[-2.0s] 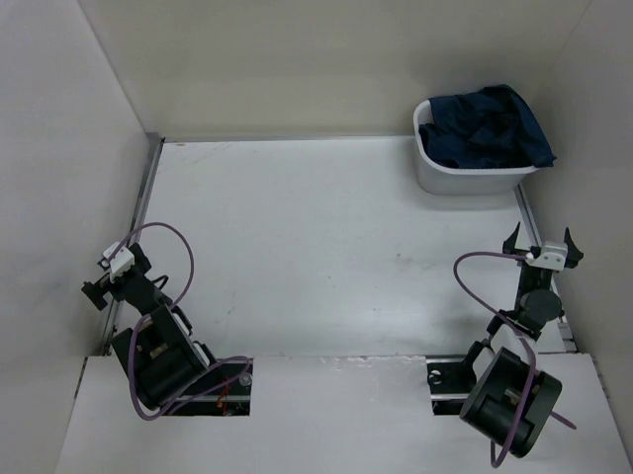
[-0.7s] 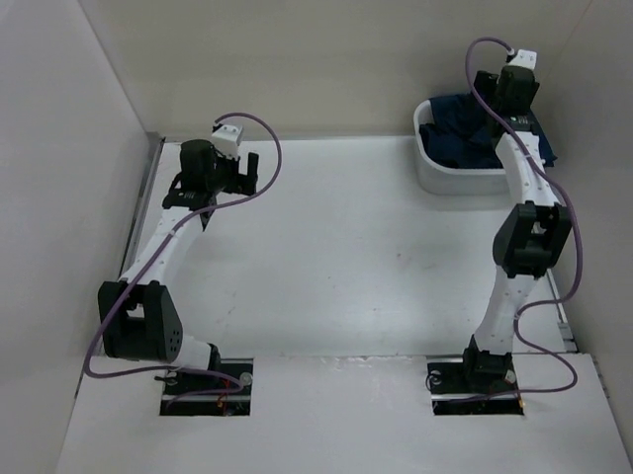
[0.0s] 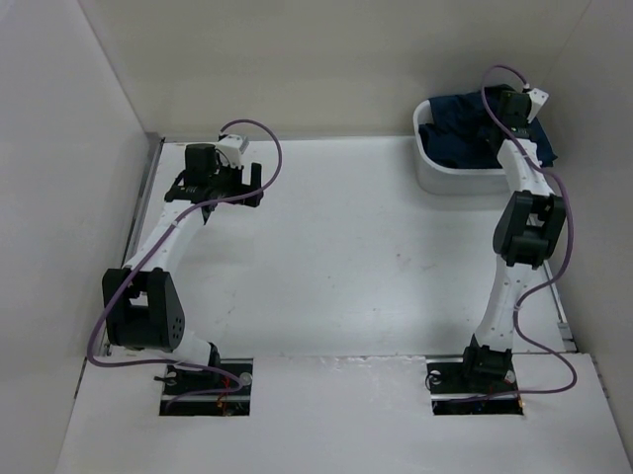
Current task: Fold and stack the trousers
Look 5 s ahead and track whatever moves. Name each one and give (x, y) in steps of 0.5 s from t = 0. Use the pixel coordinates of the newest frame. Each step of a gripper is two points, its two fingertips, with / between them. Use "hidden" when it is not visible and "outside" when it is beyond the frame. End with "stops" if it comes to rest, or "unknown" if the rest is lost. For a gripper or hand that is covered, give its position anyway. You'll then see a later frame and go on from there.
dark blue jeans: (484, 130) (480, 137) (476, 144) (402, 230) (364, 297) (364, 299) (364, 296) (353, 279) (344, 267) (354, 269) (352, 269)
robot's left gripper: (231, 186)/(263, 194) (228, 182)/(261, 190) (200, 179)/(238, 184) (198, 172)/(236, 179) (258, 242)/(276, 271) (268, 301)/(271, 332) (284, 306)/(284, 308) (207, 217)/(208, 218) (230, 162)/(246, 184) (344, 294)/(344, 316) (373, 305)/(374, 315)
robot's right gripper: (504, 139)/(504, 139) (461, 23)/(461, 23) outside (376, 26)/(376, 26) (415, 210)/(415, 210) (423, 197)/(423, 197) (429, 194)/(429, 194) (369, 175)/(369, 175) (419, 171)/(419, 171) (441, 179)/(441, 179) (447, 193)/(447, 193)

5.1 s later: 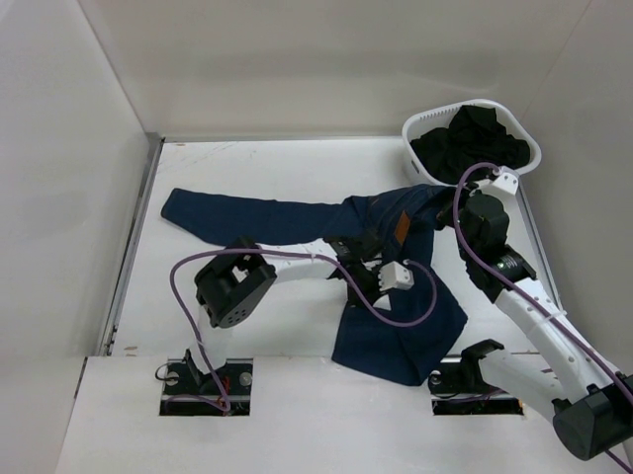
dark blue jeans: (352, 270) (305, 243) (302, 249) (306, 255) (305, 255) (304, 255) (304, 255) (304, 255) (303, 254) (306, 247) (317, 233)
black trousers: (471, 146) (471, 146) (471, 146) (471, 146) (476, 140) stops
robot's left gripper: (368, 309)/(368, 311) (201, 245)/(202, 247) (140, 266)/(141, 267) (153, 262)/(155, 263) (160, 258)/(162, 260) (160, 251)/(162, 253) (161, 252)/(163, 253) (166, 251)/(167, 252) (164, 250)/(166, 251) (163, 250)/(165, 251) (158, 251)/(160, 253)
robot's right gripper: (447, 193)/(447, 193) (442, 199)/(442, 199) (452, 246)/(465, 259) (439, 217)/(458, 222) (431, 205)/(431, 205) (428, 186)/(428, 186) (412, 165)/(421, 166) (355, 246)/(379, 238) (357, 311)/(377, 302) (380, 302)/(380, 302) (426, 191)/(426, 191)

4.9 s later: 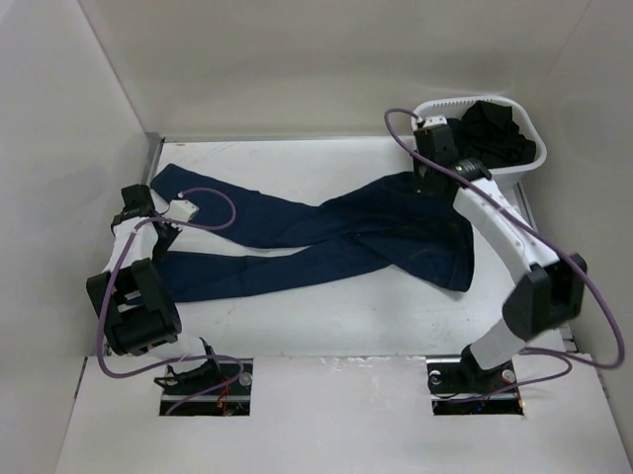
dark blue jeans: (316, 234) (318, 231) (318, 230) (318, 230) (323, 245) (334, 245) stops
robot's left gripper: (156, 253)/(158, 254) (149, 256)/(151, 258) (147, 254)/(149, 256) (147, 253)/(149, 254) (149, 249)/(151, 251) (149, 237)/(161, 246) (152, 259)/(164, 274) (161, 267)/(164, 285) (150, 281)/(151, 299) (149, 287)/(150, 290) (121, 298)/(122, 301)
robot's right gripper: (427, 180)/(427, 180) (421, 158)/(451, 157) (472, 262)/(490, 285) (462, 252)/(473, 276) (501, 265)/(501, 265) (504, 283)/(505, 286) (500, 281)/(501, 284) (498, 265)/(499, 268) (500, 263)/(502, 266) (507, 261)/(507, 262) (516, 270)/(516, 270)

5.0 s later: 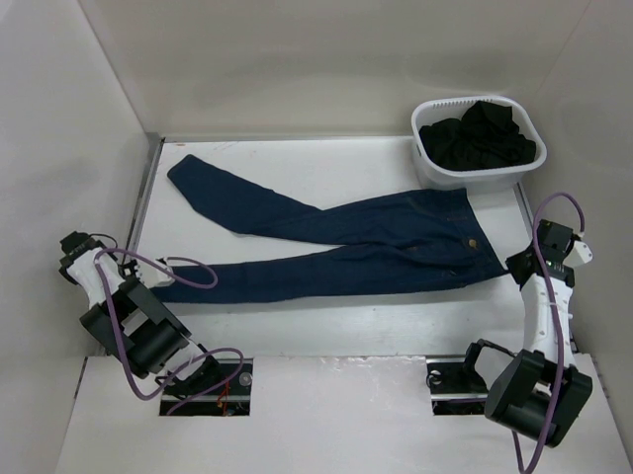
dark blue jeans: (332, 245) (330, 260) (327, 264) (325, 264) (323, 266) (322, 268) (322, 268) (322, 268) (319, 268) (314, 269) (314, 270)
robot's left gripper: (121, 296)/(121, 299) (123, 306)/(124, 310) (97, 272)/(102, 288) (136, 244)/(136, 261) (128, 203)/(136, 224) (166, 165)/(183, 177) (167, 172)/(187, 173) (172, 181)/(177, 181) (160, 192)/(162, 192) (143, 192)/(145, 192) (145, 193)/(147, 194)
robot's right gripper: (516, 268)/(516, 269) (520, 278)/(529, 297) (473, 257)/(480, 264) (456, 285)/(457, 286) (462, 289)/(463, 293) (455, 213)/(467, 223) (425, 188)/(439, 195) (428, 184)/(447, 193) (417, 189)/(442, 195) (413, 195)/(441, 200) (401, 192)/(428, 195)

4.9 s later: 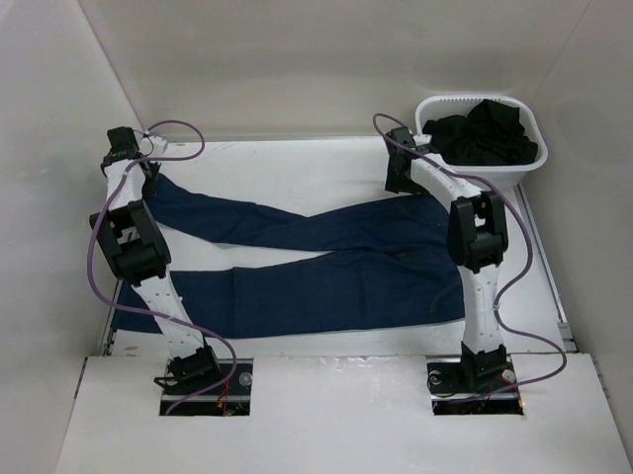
dark blue jeans: (314, 270) (314, 270) (314, 271) (314, 270) (314, 270) (314, 278) (315, 279) (315, 279) (315, 279) (311, 282) (311, 285)
white laundry basket: (480, 144) (481, 144) (481, 144) (481, 144) (481, 144) (483, 145) (476, 147) (475, 147) (475, 147) (478, 149) (482, 161)
black trousers: (481, 136) (482, 136) (482, 136) (482, 136) (482, 136) (484, 145) (478, 143) (477, 142) (477, 142) (478, 146) (481, 160)
robot's left gripper: (145, 194)/(148, 194) (141, 183)/(143, 183) (141, 186)/(143, 187) (148, 183)/(150, 184) (148, 184)/(151, 185) (135, 184)/(138, 185) (136, 182)/(139, 183) (134, 185)/(137, 186) (133, 187)/(136, 188) (126, 188)/(129, 189) (125, 182)/(128, 183)
robot's right gripper: (401, 191)/(428, 195) (395, 192)/(422, 190) (401, 205)/(427, 203) (427, 215)/(451, 224) (424, 210)/(449, 217) (444, 246)/(444, 246) (436, 213)/(450, 216) (448, 224)/(474, 239) (440, 214)/(464, 220) (449, 225)/(449, 225) (454, 223)/(454, 223)

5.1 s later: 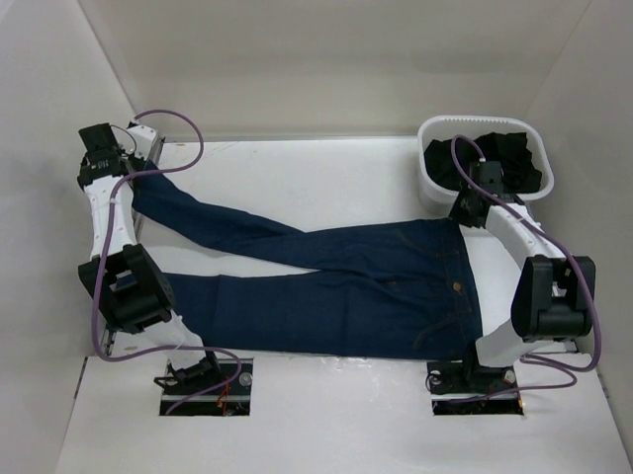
dark blue jeans: (312, 285) (317, 288) (323, 292) (327, 291) (331, 289) (332, 288) (332, 288) (335, 288) (347, 285) stops
robot's left gripper: (126, 182)/(129, 183) (121, 182)/(124, 184) (131, 200)/(133, 202) (138, 207)/(141, 210) (140, 209)/(153, 220) (144, 242)/(154, 256) (142, 228)/(154, 241) (148, 237)/(149, 239) (102, 207)/(105, 209) (164, 215)/(175, 231) (162, 221)/(173, 237)
robot's right gripper: (454, 219)/(454, 219) (463, 231)/(463, 231) (502, 227)/(502, 227) (505, 225)/(505, 225) (500, 225)/(500, 225) (494, 226)/(494, 226) (492, 228)/(492, 228) (493, 228)/(493, 228) (518, 214)/(518, 214) (505, 218)/(505, 218) (504, 220)/(504, 220)

